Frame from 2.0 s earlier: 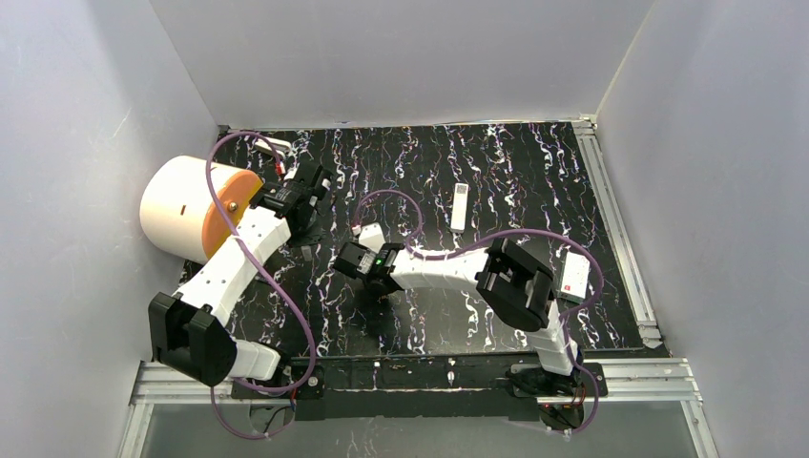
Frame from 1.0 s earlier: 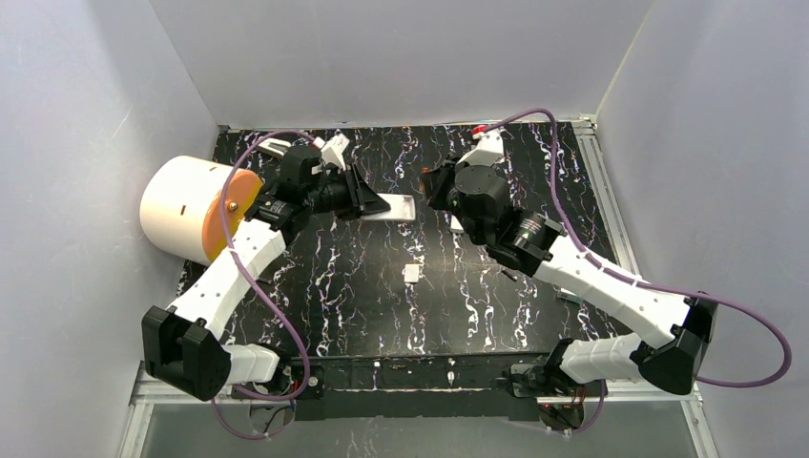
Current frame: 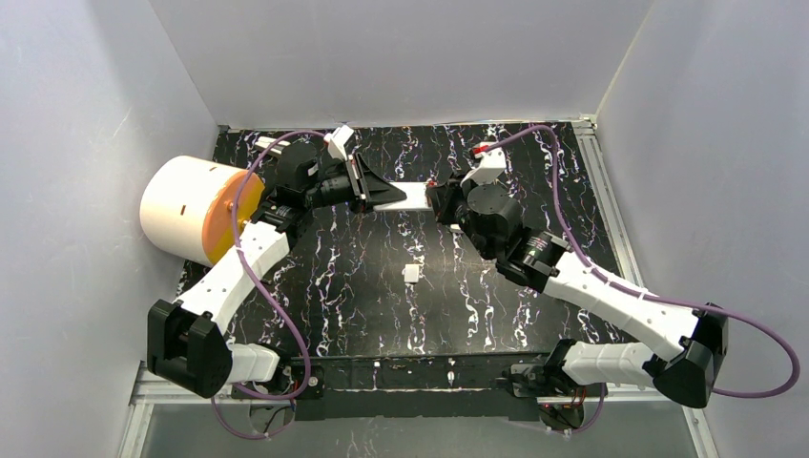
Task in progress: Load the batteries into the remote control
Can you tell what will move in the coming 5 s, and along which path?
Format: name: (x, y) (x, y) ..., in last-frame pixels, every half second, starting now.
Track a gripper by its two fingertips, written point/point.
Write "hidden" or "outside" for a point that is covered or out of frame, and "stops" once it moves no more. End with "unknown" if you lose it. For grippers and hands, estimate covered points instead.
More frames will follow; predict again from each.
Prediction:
red battery: (430, 191) (429, 191) (427, 191) (423, 192) (423, 191) (422, 189) (421, 189) (416, 190) (415, 187) (415, 185) hidden
robot's left gripper: (404, 197)/(406, 195) (406, 191)/(408, 189) (400, 194)/(401, 193) (397, 191)/(398, 191) (397, 190)/(398, 190) (397, 187)/(398, 187) (395, 183)/(396, 183) (390, 189)/(391, 187) stops
robot's right gripper: (431, 188)/(431, 188) (432, 185)/(432, 185) (425, 190)/(425, 190) (421, 192)/(422, 192) (421, 193)/(422, 193) (420, 192)/(420, 192) (418, 190)/(418, 190) (413, 188)/(414, 188) (409, 187)/(414, 186) (405, 185)/(416, 182) (401, 180)/(416, 178)

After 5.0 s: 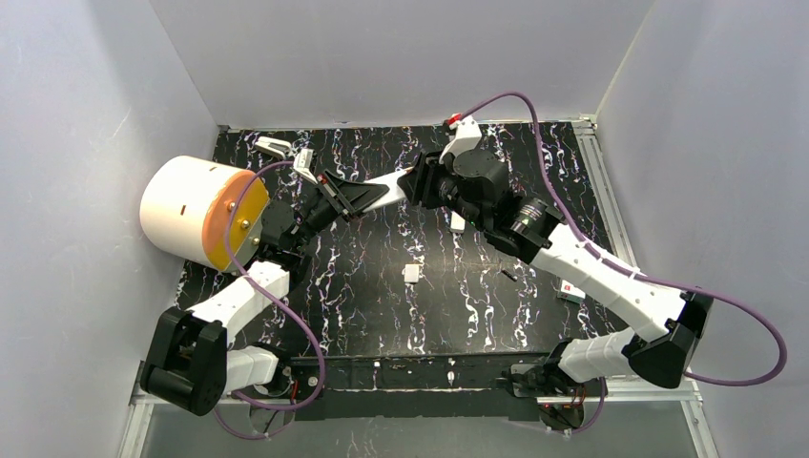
robot's right gripper: (401, 180)/(416, 177) (402, 178)/(417, 176) (405, 174)/(421, 172) (423, 157)/(452, 159) (427, 172)/(441, 194) (417, 163)/(423, 187) (410, 160)/(416, 183) (408, 163)/(413, 179) (409, 164)/(410, 173) (408, 164)/(410, 171) (410, 163)/(412, 167)

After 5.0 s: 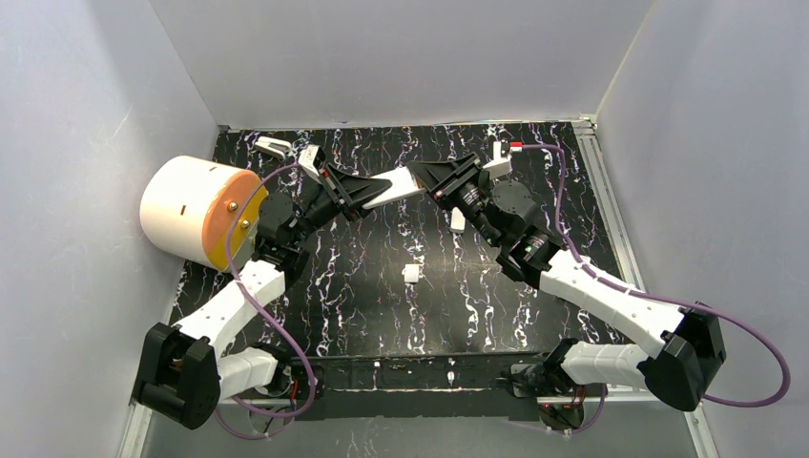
white remote control: (392, 186) (393, 185) (393, 186) (393, 186) (393, 187) (394, 199) (392, 226) stops
red battery: (416, 178) (416, 177) (417, 178) (417, 178) (417, 180) (416, 194) (414, 227) stops
robot's left gripper: (392, 183)/(390, 179) (390, 183)/(389, 180) (391, 183)/(390, 180) (391, 184)/(390, 181) (391, 184)/(391, 181) (391, 196)/(392, 194) (390, 228)/(392, 229) stops
robot's right gripper: (410, 163)/(412, 166) (420, 145)/(428, 162) (414, 156)/(418, 163) (415, 166)/(417, 168) (415, 165)/(419, 168) (444, 149)/(462, 157) (498, 231)/(521, 231) (501, 269)/(518, 263) (502, 279)/(513, 274) (503, 280)/(507, 279) (499, 281)/(507, 278)

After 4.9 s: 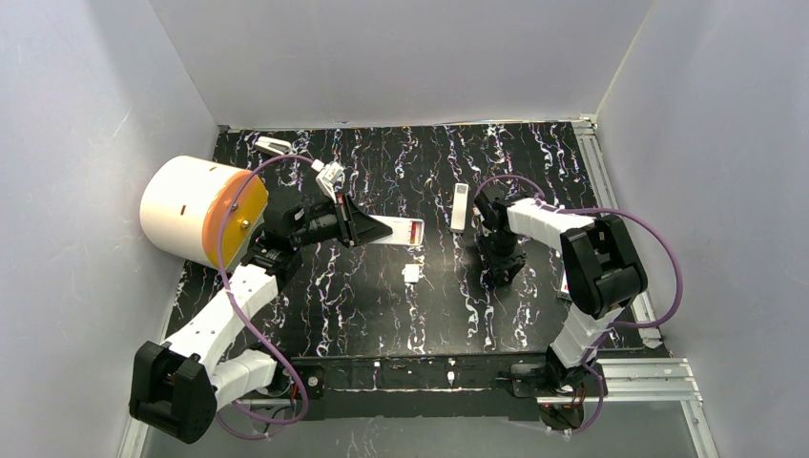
red battery: (413, 233) (413, 230) (411, 243) (409, 243) (407, 240) (407, 240) (409, 240) hidden (416, 218) (415, 211) (415, 207)
dark battery: hidden hidden (423, 248) (416, 244) (412, 242) (412, 242) hidden hidden (421, 216) (420, 210) (420, 206)
robot's left gripper: (390, 227)/(392, 228) (390, 226)/(392, 226) (389, 245)/(392, 243) (386, 244)/(388, 242) (386, 242)/(388, 240) (387, 242)/(388, 240) (388, 243)/(390, 241) (393, 239)/(394, 235) (394, 228)/(394, 224) (393, 217)/(391, 212) (392, 215)/(391, 210)
robot's right gripper: (499, 281)/(508, 278) (498, 278)/(500, 278) (439, 251)/(441, 251) (413, 251)/(415, 251) (410, 253)/(413, 253) (412, 256)/(416, 256) (411, 257)/(420, 257) (399, 237)/(424, 239) (426, 206)/(447, 213) (425, 197)/(437, 208) (420, 199)/(428, 209)

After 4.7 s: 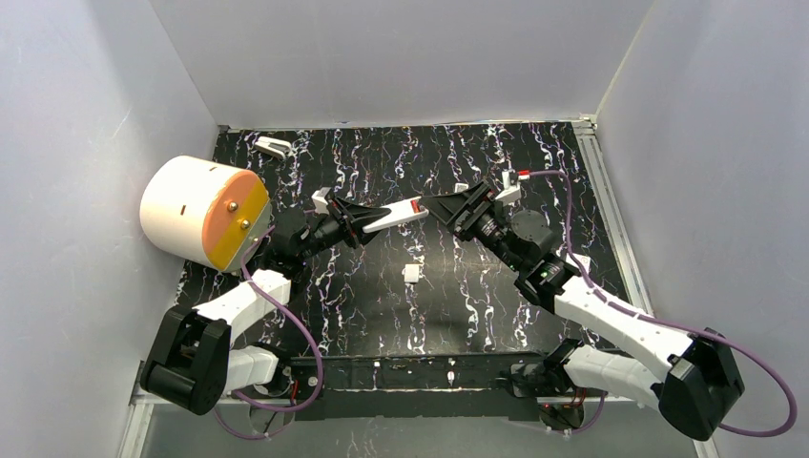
white remote control: (393, 216) (393, 216) (394, 213) (395, 207) (397, 207) (397, 213) (397, 215) (396, 216) (377, 230) (351, 246) (336, 244)
red battery: (415, 207) (415, 207) (415, 204) (417, 200) (420, 203) (422, 214) (422, 219) (421, 220) (400, 234) (371, 250) (356, 249)
dark battery: (420, 206) (420, 205) (420, 203) (422, 199) (425, 202) (427, 215) (427, 220) (426, 221) (404, 235) (375, 251) (360, 251)
robot's left gripper: (392, 215)/(391, 210) (392, 215)/(391, 210) (393, 213)/(392, 208) (395, 208)/(394, 203) (397, 206)/(397, 203) (397, 211)/(396, 209) (397, 214)/(396, 212) (396, 214)/(396, 212) (377, 217)/(378, 215) (353, 248)/(356, 245) (332, 244)/(336, 242)
robot's right gripper: (422, 198)/(431, 209) (418, 201)/(425, 210) (417, 202)/(422, 209) (416, 200)/(418, 204) (419, 196)/(426, 206) (418, 216)/(421, 217) (424, 215)/(426, 215) (423, 216)/(427, 213) (428, 206)/(442, 206) (409, 268)/(429, 252) (410, 278)/(417, 254)

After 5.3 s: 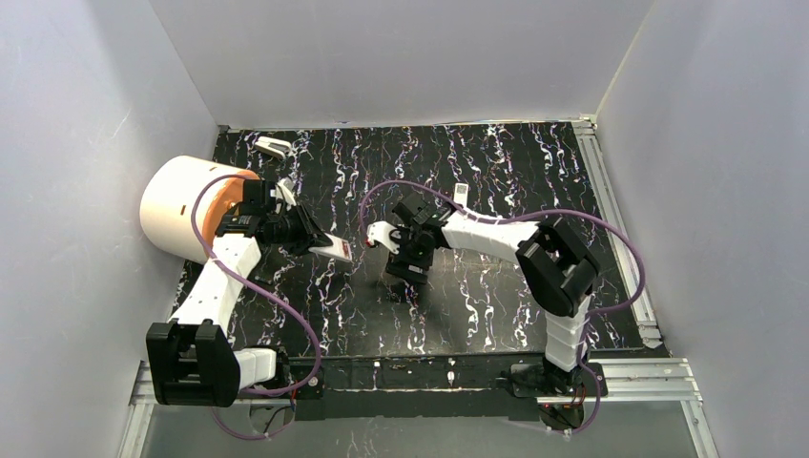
white remote control: (326, 244) (335, 248) (344, 252) (352, 255) (361, 257) (364, 261) (364, 261) (364, 262) (367, 262) stops
red battery: (345, 249) (354, 253) (363, 257) (373, 261) (382, 262) hidden hidden hidden hidden hidden hidden
dark battery: (349, 251) (358, 254) (367, 258) (376, 262) hidden hidden hidden hidden hidden hidden hidden
robot's left gripper: (326, 245)/(330, 242) (325, 242)/(329, 240) (331, 249)/(335, 246) (352, 256)/(356, 253) (362, 256)/(365, 254) (365, 258)/(368, 256) (366, 260)/(369, 258) (367, 260)/(370, 259) (368, 260)/(371, 258) (373, 263)/(376, 261) (379, 258)/(381, 256)
robot's right gripper: (410, 283)/(414, 259) (413, 282)/(416, 261) (411, 278)/(414, 262) (403, 272)/(405, 255) (393, 271)/(396, 253) (392, 275)/(395, 258) (391, 275)/(394, 258) (392, 276)/(395, 259) (391, 277)/(393, 260) (394, 281)/(397, 262) (392, 283)/(397, 257)

